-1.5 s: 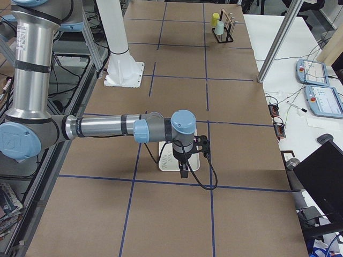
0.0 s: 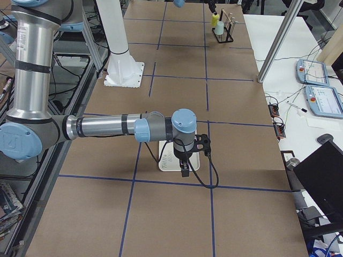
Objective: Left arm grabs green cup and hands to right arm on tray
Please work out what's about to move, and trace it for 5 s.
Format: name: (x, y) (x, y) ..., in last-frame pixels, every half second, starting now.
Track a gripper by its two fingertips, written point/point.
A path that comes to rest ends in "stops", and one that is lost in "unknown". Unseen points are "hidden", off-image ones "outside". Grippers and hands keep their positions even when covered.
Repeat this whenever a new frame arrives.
robot's left gripper: (212, 10)/(213, 16) (217, 15)/(219, 21) (217, 20)/(220, 25) (217, 23)/(219, 28) (216, 25)/(217, 31) (216, 27)/(217, 33) (218, 25)/(219, 32) stops

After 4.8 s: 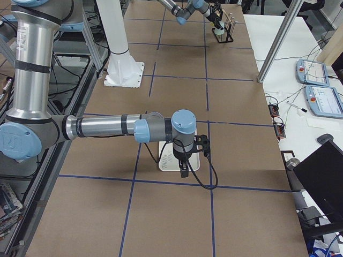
pale green cup: (219, 28) (221, 25) (223, 22) (221, 14) (219, 12) (215, 19) (207, 24) (197, 28) (186, 32) (180, 35) (178, 36)
robot's left gripper: (219, 25)/(220, 31) (220, 25)/(221, 30) (223, 19)/(224, 24) (224, 11)/(224, 15) (220, 9)/(221, 13) (215, 20)/(217, 21) (208, 24)/(212, 23) (194, 33)/(197, 29) (186, 37)/(190, 31) (181, 40)/(184, 34) (178, 43)/(182, 37)
robot's right gripper: (180, 157)/(183, 175) (180, 156)/(183, 174) (181, 156)/(184, 174) (181, 156)/(184, 174) (182, 147)/(186, 165) (193, 127)/(193, 145) (196, 100)/(195, 116) (188, 73)/(187, 90) (179, 52)/(178, 67) (171, 41)/(170, 55) (171, 33)/(169, 46)

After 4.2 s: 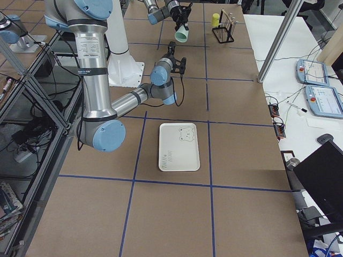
pale green cup: (182, 34) (179, 36) (177, 37) (175, 37) stops
robot's left gripper: (184, 38)/(187, 32) (179, 42)/(183, 35) (178, 43)/(181, 37) (176, 42)/(179, 36) (173, 43)/(177, 36) (172, 44)/(176, 38) stops
robot's right gripper: (175, 47)/(174, 61) (171, 38)/(169, 52) (171, 31)/(169, 44) (172, 29)/(170, 41) (172, 29)/(170, 41) (173, 29)/(171, 40) (174, 29)/(172, 39) (174, 29)/(172, 38) (173, 31)/(172, 37) (172, 32)/(171, 37) (171, 34)/(171, 34)

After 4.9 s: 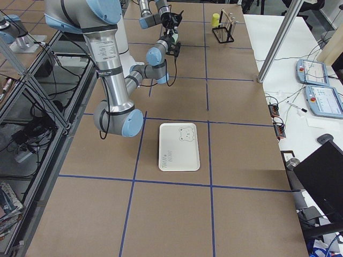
pale green cup: (173, 37) (172, 38) (172, 38) (174, 44) (180, 54) (189, 64) (189, 83) (187, 106) (184, 128) (182, 139) (181, 140)
robot's left gripper: (170, 45)/(175, 36) (170, 44)/(175, 35) (173, 44)/(178, 34) (184, 43)/(189, 33) (194, 45)/(199, 41) (198, 34)/(201, 35) (195, 16)/(193, 22) (192, 2)/(189, 7) outside/(183, 0) outside/(179, 0) outside/(180, 0)
robot's right gripper: (171, 34)/(171, 35) (171, 34)/(171, 34) (170, 34)/(170, 34) (170, 37)/(170, 37) (180, 49)/(180, 50) (191, 65)/(191, 65) (193, 81)/(193, 81) (194, 106)/(194, 107) (185, 128)/(185, 129) (180, 135)/(180, 135) (179, 131)/(179, 132)

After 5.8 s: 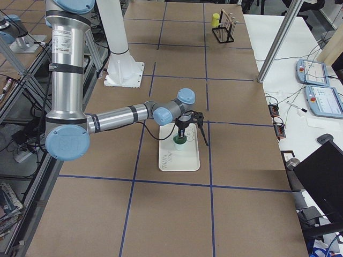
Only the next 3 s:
robot's right gripper: (179, 136)/(179, 137) (184, 125)/(184, 136) (185, 123)/(186, 136) (176, 141)/(179, 156) (165, 156)/(166, 173) stops

